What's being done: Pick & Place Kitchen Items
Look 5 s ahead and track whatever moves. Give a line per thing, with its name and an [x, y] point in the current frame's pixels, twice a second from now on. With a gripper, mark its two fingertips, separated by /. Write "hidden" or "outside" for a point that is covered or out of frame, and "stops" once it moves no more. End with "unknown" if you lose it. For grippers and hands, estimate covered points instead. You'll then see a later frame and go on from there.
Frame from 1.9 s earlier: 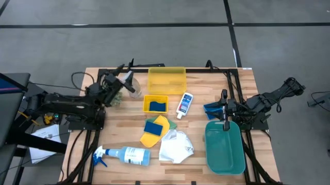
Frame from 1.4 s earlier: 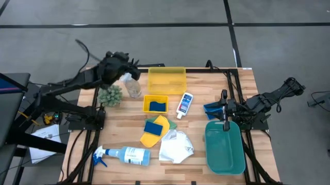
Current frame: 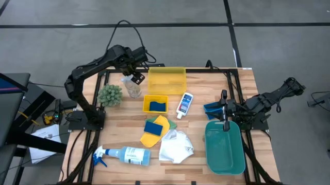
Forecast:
clear spray bottle: [132, 86] [132, 86] [132, 86] [132, 86] [131, 84] [130, 83] [130, 84] [131, 86] [136, 80] [145, 75] [153, 72]
robot's left gripper: [127, 72]/[134, 78] [126, 75]/[133, 82] [127, 77]/[133, 84] [128, 78]/[132, 82] [127, 78]/[130, 81] [124, 75]/[128, 78] [125, 78]/[128, 81] [124, 78]/[128, 81] [129, 72]/[132, 75] [137, 67]/[140, 71] [147, 64]/[150, 68]

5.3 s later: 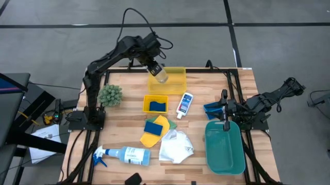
clear spray bottle: [158, 71] [163, 70] [164, 70] [165, 70] [166, 71] [166, 71] [167, 71] [167, 71] [168, 70] [173, 67] [174, 68]
robot's left gripper: [152, 64]/[154, 67] [156, 63]/[159, 66] [157, 61]/[160, 64] [160, 64]/[162, 67] [160, 64]/[162, 67] [160, 64]/[163, 67] [163, 61]/[166, 64] [163, 60]/[167, 65] [167, 60]/[169, 62] [171, 57]/[172, 59] [174, 58]/[175, 60]

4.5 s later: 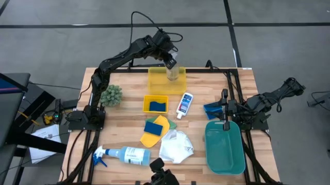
robot's left gripper: [171, 57]/[172, 59] [174, 58]/[175, 60] [173, 57]/[176, 61] [167, 52]/[172, 58] [155, 67]/[158, 75] [144, 89]/[146, 97] [149, 100]/[148, 110] stops
robot's right gripper: [206, 112]/[206, 107] [206, 112]/[206, 107] [206, 112]/[206, 107] [206, 112]/[206, 107] [206, 112]/[206, 108] [206, 112]/[206, 107] [206, 112]/[206, 107] [205, 113]/[205, 108] [195, 114]/[196, 110] [188, 119]/[188, 115] [187, 139]/[186, 136]

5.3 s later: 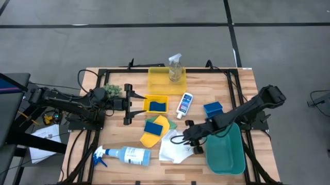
white cloth: [175, 146] [175, 146] [175, 146] [173, 146] [172, 145] [171, 143] [169, 138] [168, 134] [177, 125] [191, 125] [202, 133]
robot's right gripper: [183, 144]/[182, 141] [175, 143]/[174, 139] [174, 144]/[173, 135] [172, 144]/[171, 136] [172, 142]/[171, 140] [172, 140]/[171, 140] [169, 136]/[169, 136] [171, 133]/[171, 133] [182, 117]/[182, 117] [199, 122]/[199, 121] [208, 129]/[208, 129]

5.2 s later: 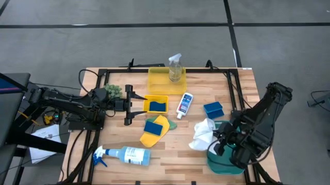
white cloth: [205, 136] [215, 141] [222, 145] [222, 143] stops
robot's right gripper: [211, 132]/[211, 132] [223, 136]/[224, 136] [229, 141]/[229, 141] [225, 136]/[225, 136] [221, 137]/[222, 137] [220, 141]/[220, 141] [220, 141]/[221, 140] [221, 139]/[223, 135] [214, 138]/[218, 131] [204, 135]/[208, 127] [195, 117]/[202, 110]

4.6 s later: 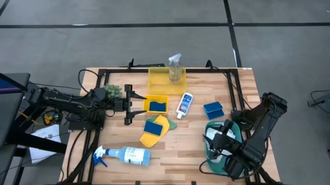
blue sponge: [212, 107] [212, 107] [212, 107] [212, 107] [212, 107] [212, 107] [212, 107] [211, 107] [208, 107] [198, 107] [190, 107]
robot's right gripper: [203, 134]/[207, 125] [195, 112]/[201, 106] [197, 103]/[204, 99] [196, 107]/[202, 103] [198, 109]/[203, 105] [203, 111]/[208, 107] [206, 112]/[210, 109] [206, 110]/[206, 110] [202, 110]/[202, 110] [194, 112]/[194, 112] [187, 113]/[187, 113]

